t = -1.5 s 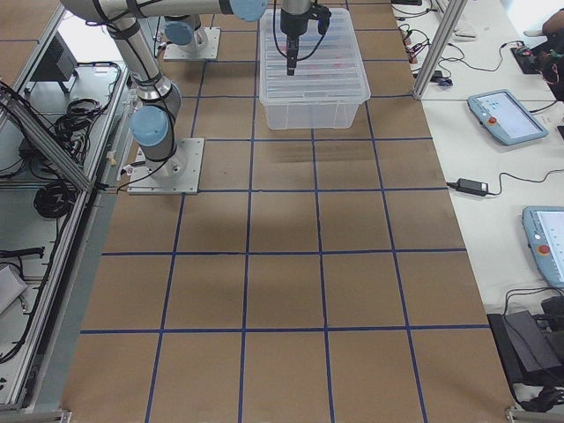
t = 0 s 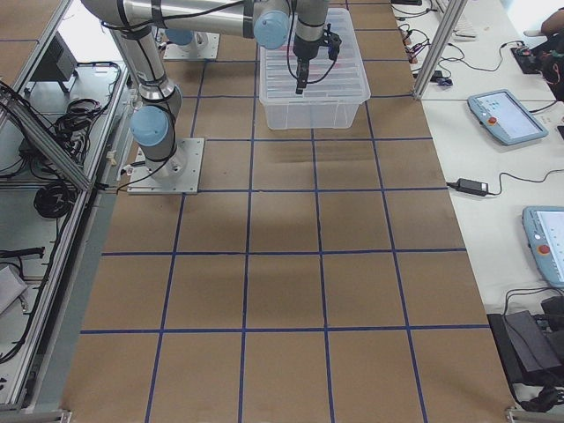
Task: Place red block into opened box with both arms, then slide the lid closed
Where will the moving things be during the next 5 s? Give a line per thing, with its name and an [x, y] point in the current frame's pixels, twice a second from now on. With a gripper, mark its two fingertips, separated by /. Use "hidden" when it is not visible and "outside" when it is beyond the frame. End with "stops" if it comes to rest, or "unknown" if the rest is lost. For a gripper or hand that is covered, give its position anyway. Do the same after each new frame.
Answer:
clear plastic box lid: [311, 52] [311, 52] [311, 52] [311, 53] [312, 55] [312, 58] [312, 63] [313, 68] [313, 73] [313, 78] [314, 84]
right gripper: [299, 94]/[300, 90] [304, 102]/[305, 98] [310, 109]/[311, 105] [314, 116]/[316, 112] [316, 120]/[317, 117] [317, 125]/[319, 122] [319, 132]/[321, 128] [321, 139]/[323, 135] [322, 145]/[324, 141] [323, 152]/[325, 147] [324, 158]/[326, 153]

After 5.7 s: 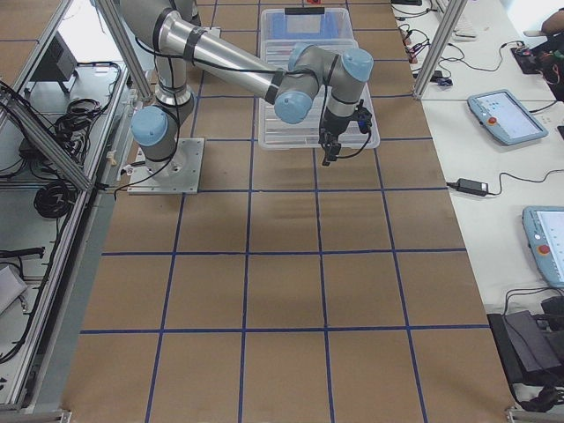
red block: [314, 1] [311, 16] hidden hidden hidden hidden hidden hidden hidden hidden hidden
right gripper: [325, 166]/[327, 161] [325, 166]/[327, 161] [324, 153]/[326, 149] [323, 140]/[325, 135] [323, 142]/[325, 137] [323, 144]/[325, 140] [324, 147]/[325, 143] [324, 151]/[326, 147] [327, 165]/[328, 161] [326, 173]/[328, 169] [323, 172]/[326, 167]

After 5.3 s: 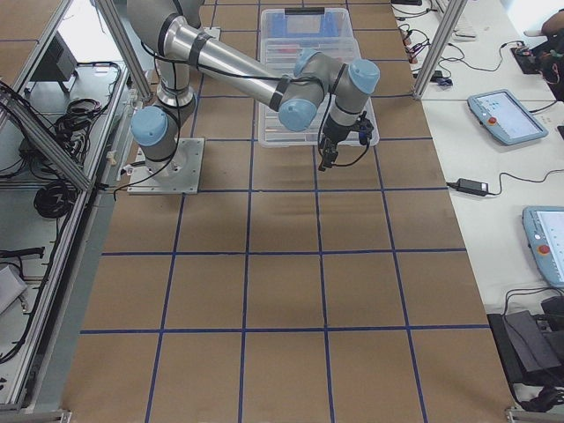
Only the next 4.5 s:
clear plastic box lid: [314, 88] [313, 79] [312, 69] [312, 61] [311, 56] [311, 55] stops
right gripper: [322, 171]/[324, 167] [322, 158]/[324, 153] [322, 145]/[324, 140] [322, 133]/[323, 129] [321, 127]/[322, 123] [320, 125]/[322, 121] [320, 123]/[322, 119] [321, 113]/[322, 109] [323, 98]/[323, 94] [314, 85]/[315, 80]

